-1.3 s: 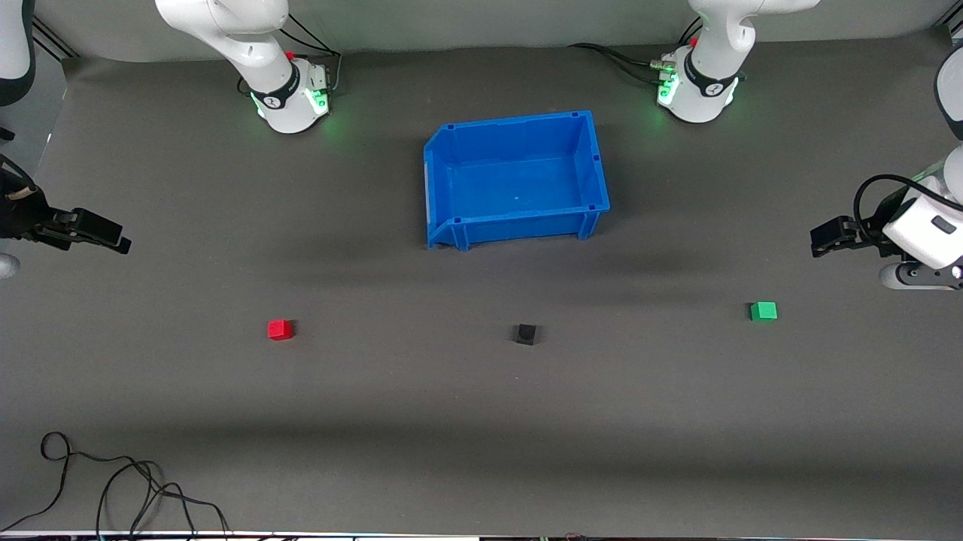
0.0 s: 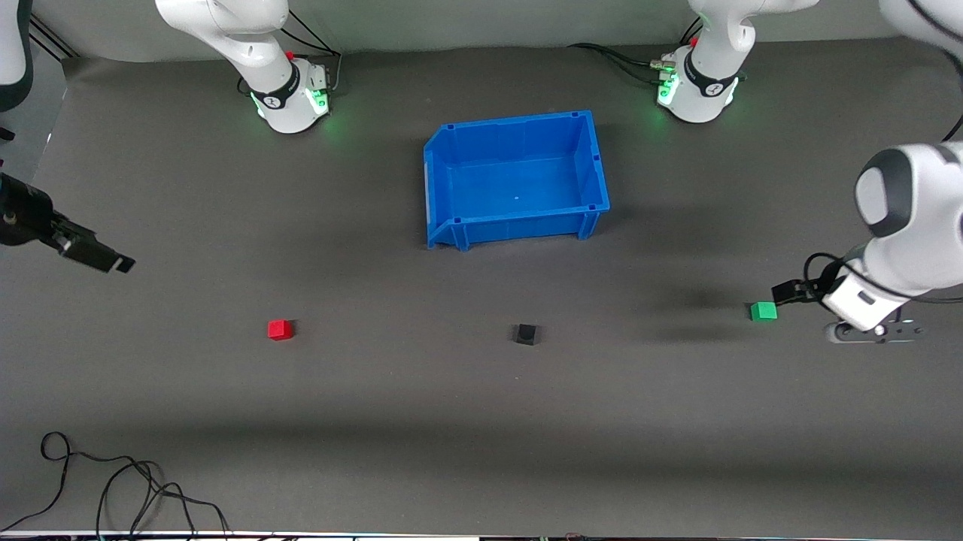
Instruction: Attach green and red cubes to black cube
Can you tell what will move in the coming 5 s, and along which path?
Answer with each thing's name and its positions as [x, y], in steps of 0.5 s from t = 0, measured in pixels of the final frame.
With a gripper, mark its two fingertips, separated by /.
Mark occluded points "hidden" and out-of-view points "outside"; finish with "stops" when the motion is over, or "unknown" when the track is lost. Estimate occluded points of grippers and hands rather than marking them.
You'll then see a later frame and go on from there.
red cube: [280, 329] [280, 329] [280, 329] [280, 328] [280, 327] [279, 331] [310, 341] [380, 347] [446, 341] [481, 329] [489, 321]
green cube: [764, 311] [764, 311] [764, 311] [764, 311] [764, 311] [770, 318] [748, 332] [672, 338] [604, 336] [568, 336] [553, 336]
robot's left gripper: [776, 301]/[825, 300] [740, 316]/[782, 317] [745, 315]/[783, 319] [745, 315]/[776, 318] [751, 314]/[770, 316] [769, 324]/[786, 325] [747, 341]/[762, 333] [672, 347]/[678, 331] [595, 343]/[594, 326] [568, 347]/[566, 331] [555, 345]/[554, 329]
robot's right gripper: [96, 240]/[131, 268] [176, 266]/[186, 311] [242, 298]/[243, 339] [263, 304]/[264, 342] [275, 314]/[275, 338] [275, 320]/[275, 336] [295, 338]/[295, 356] [374, 339]/[372, 358] [452, 333]/[447, 351] [482, 319]/[477, 336] [488, 311]/[485, 328]

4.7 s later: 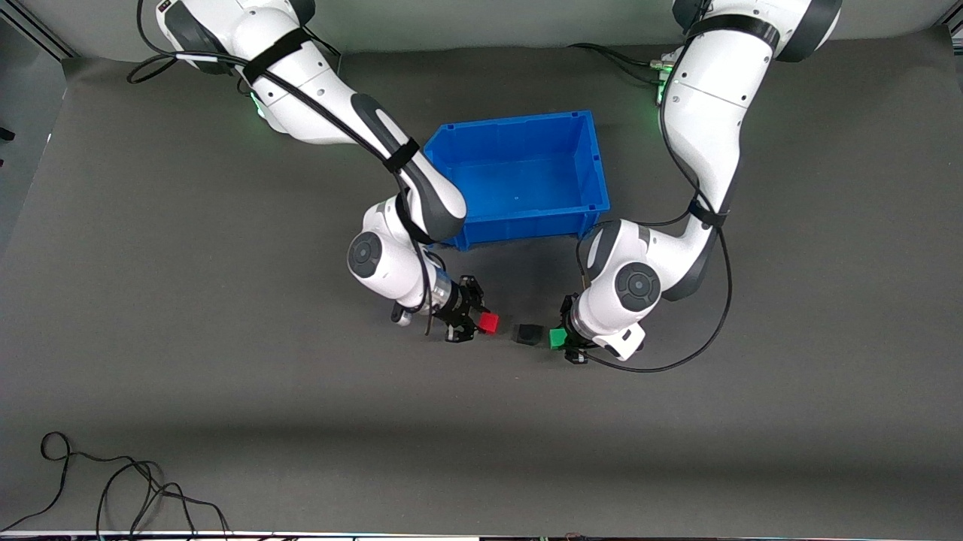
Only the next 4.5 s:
red cube: [487, 323] [491, 320] [504, 327] stops
robot's left gripper: [560, 347]/[558, 331] [550, 345]/[550, 329] [545, 343]/[545, 328] [545, 344]/[545, 328] [549, 360]/[550, 320] [630, 349]/[650, 309] [724, 321]/[763, 293] [791, 270]/[846, 258] [827, 214]/[890, 207] [825, 212]/[889, 210]
robot's right gripper: [486, 314]/[482, 331] [488, 313]/[485, 330] [498, 322]/[495, 339] [507, 322]/[504, 340] [503, 317]/[500, 357] [435, 309]/[443, 353] [344, 270]/[367, 313] [196, 246]/[235, 275] [88, 248]/[139, 258] [63, 250]/[119, 253]

